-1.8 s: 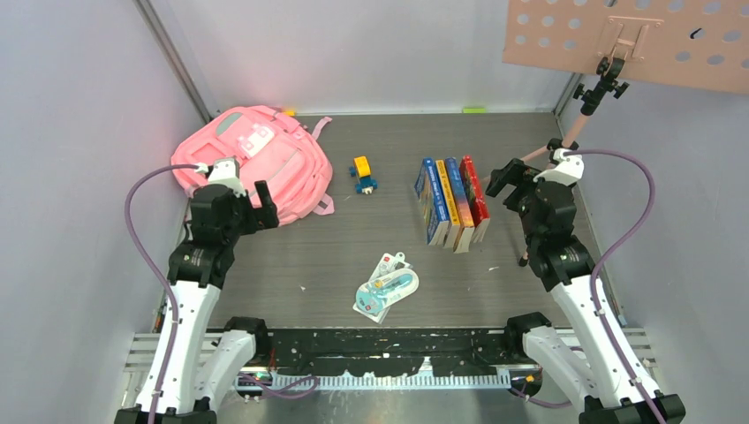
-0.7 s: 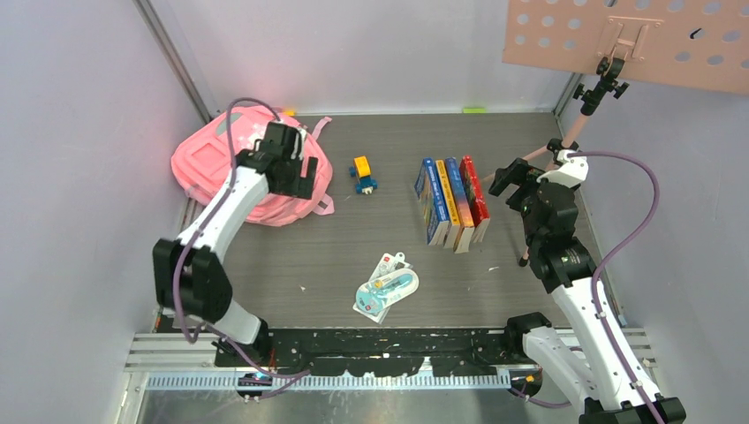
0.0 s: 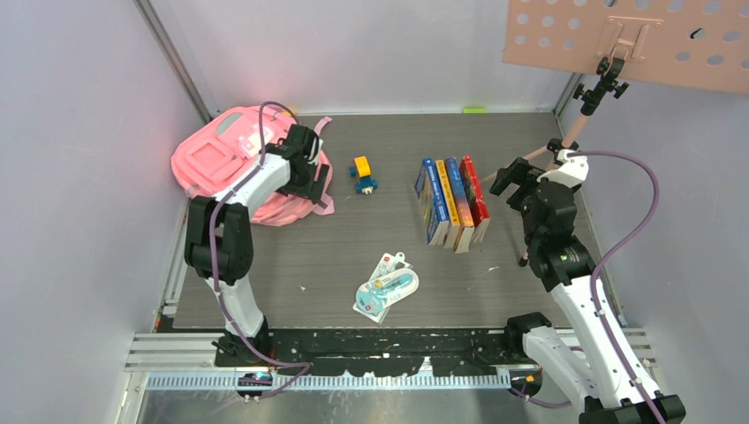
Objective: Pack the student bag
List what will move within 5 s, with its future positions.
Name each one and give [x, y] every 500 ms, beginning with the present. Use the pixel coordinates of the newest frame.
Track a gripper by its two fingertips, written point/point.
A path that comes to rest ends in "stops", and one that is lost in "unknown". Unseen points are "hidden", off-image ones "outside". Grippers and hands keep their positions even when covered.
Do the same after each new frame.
pink backpack: [253, 165] [252, 167] [273, 186] [276, 200] [279, 213] [281, 216] [282, 217] [277, 218] [291, 218] stops
robot's left gripper: [288, 195]/[314, 201] [298, 198]/[299, 199] [321, 199]/[322, 199] [338, 228]/[339, 228] [307, 256]/[316, 254] [265, 226]/[294, 210] [229, 258]/[254, 231] [240, 256]/[263, 230] [232, 226]/[257, 202] [274, 202]/[309, 196] [306, 221]/[336, 223]
robot's right gripper: [502, 170]/[537, 185] [503, 171]/[538, 186] [477, 172]/[511, 181] [424, 190]/[457, 191] [400, 204]/[430, 202] [362, 217]/[386, 213] [341, 243]/[361, 239] [332, 250]/[342, 249] [312, 276]/[324, 272] [348, 227]/[379, 215] [383, 236]/[413, 232]

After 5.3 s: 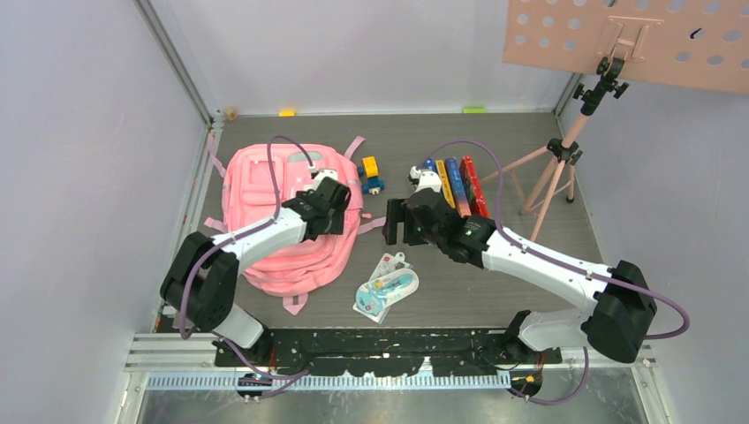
robot's left gripper: [306, 223]/[331, 224] [317, 226]/[318, 226] [310, 225]/[312, 226] [302, 227]/[304, 228] stops
robot's right gripper: [384, 231]/[414, 228] [385, 235]/[415, 228] [366, 235]/[392, 227] [354, 248]/[370, 240] [347, 254]/[360, 244] [345, 252]/[355, 243] [348, 249]/[348, 249] [349, 263]/[349, 263] [356, 252]/[362, 248] [347, 242]/[357, 235] [345, 245]/[355, 238]

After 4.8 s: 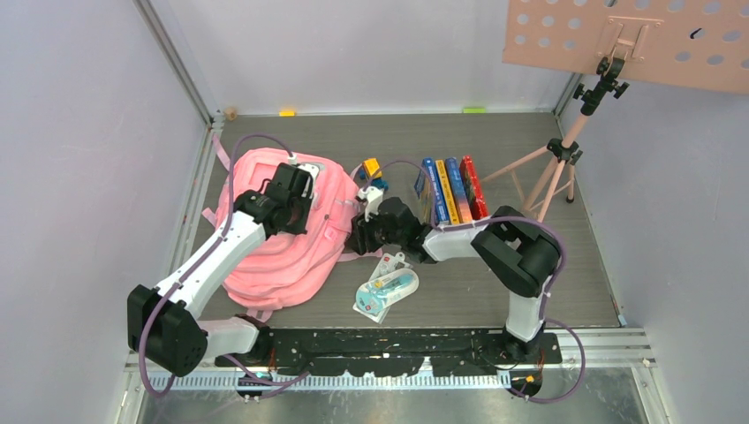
robot's right gripper: [346, 244]/[355, 237] [343, 247]/[351, 240] [343, 252]/[350, 246] [342, 249]/[347, 243] [343, 249]/[344, 248] [336, 265]/[337, 264] [326, 277]/[327, 276] [300, 299]/[301, 298] [300, 293]/[315, 277] [349, 239]/[372, 235] [329, 245]/[347, 247]

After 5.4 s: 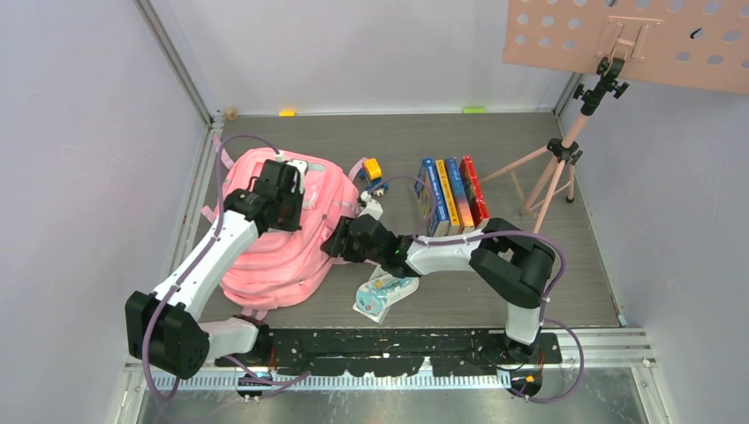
pink backpack: [283, 227] [287, 220] [292, 217] [298, 215] stops
robot's left gripper: [294, 223]/[295, 223] [301, 217]/[303, 217] [314, 206]/[316, 206] [316, 195]/[318, 196] [320, 200]/[322, 200] stops
robot's right gripper: [322, 247]/[337, 250] [332, 228]/[333, 228] [342, 210]/[345, 210] [349, 221]/[365, 213] [332, 258]/[345, 248] [342, 263]/[353, 256] [343, 266]/[350, 261] [342, 265]/[342, 265] [339, 263]/[343, 260] [338, 265]/[338, 265] [318, 281]/[319, 281]

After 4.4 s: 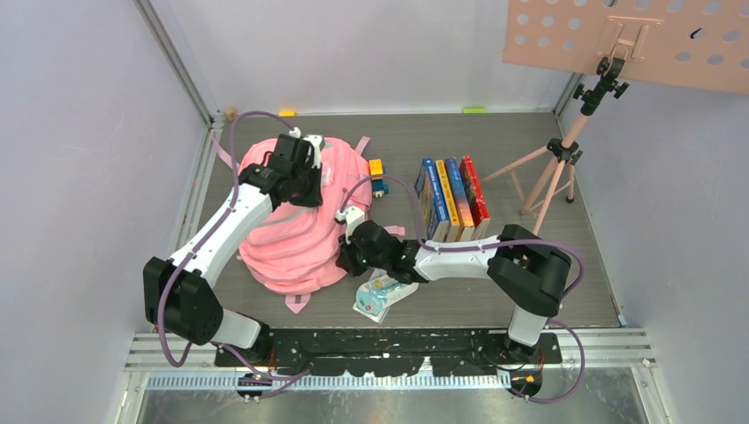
pink backpack: [301, 214] [301, 215] [301, 215] [301, 214] [302, 214] [302, 214] [302, 211] [301, 208] [302, 210] [300, 208] [297, 200]
robot's right gripper: [339, 263]/[339, 263] [322, 279]/[322, 279] [301, 285]/[302, 285] [306, 288]/[321, 274] [353, 237]/[375, 233] [338, 228]/[356, 230] [347, 204]/[347, 204] [346, 195]/[347, 195] [360, 215]/[372, 216] [355, 232]/[357, 232] [361, 204]/[361, 204]

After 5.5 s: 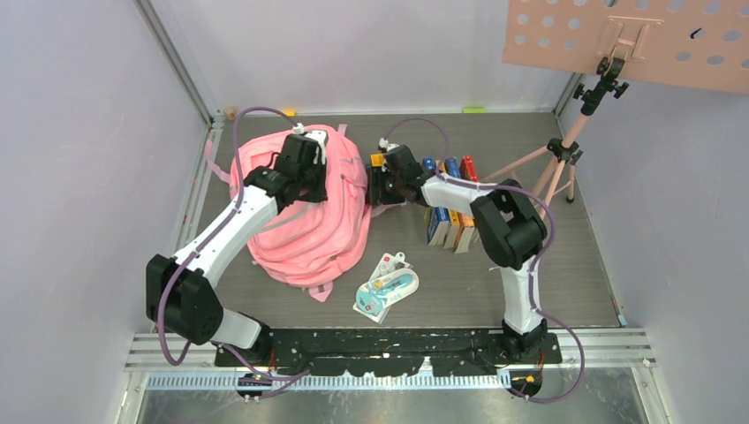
robot's left gripper: [323, 193]/[324, 193] [321, 199]/[323, 199] [322, 202]/[323, 202] [321, 203]/[323, 203] [321, 203]/[323, 203] [319, 201]/[321, 201] [329, 184]/[331, 184] [334, 180]/[335, 180] [323, 176]/[344, 170] [265, 208]/[296, 193] [242, 247]/[257, 229]
robot's right gripper: [366, 200]/[382, 199] [351, 226]/[368, 220] [325, 262]/[338, 253] [323, 282]/[336, 272] [317, 277]/[329, 268] [322, 273]/[322, 273] [343, 262]/[344, 262] [337, 265]/[337, 265] stops

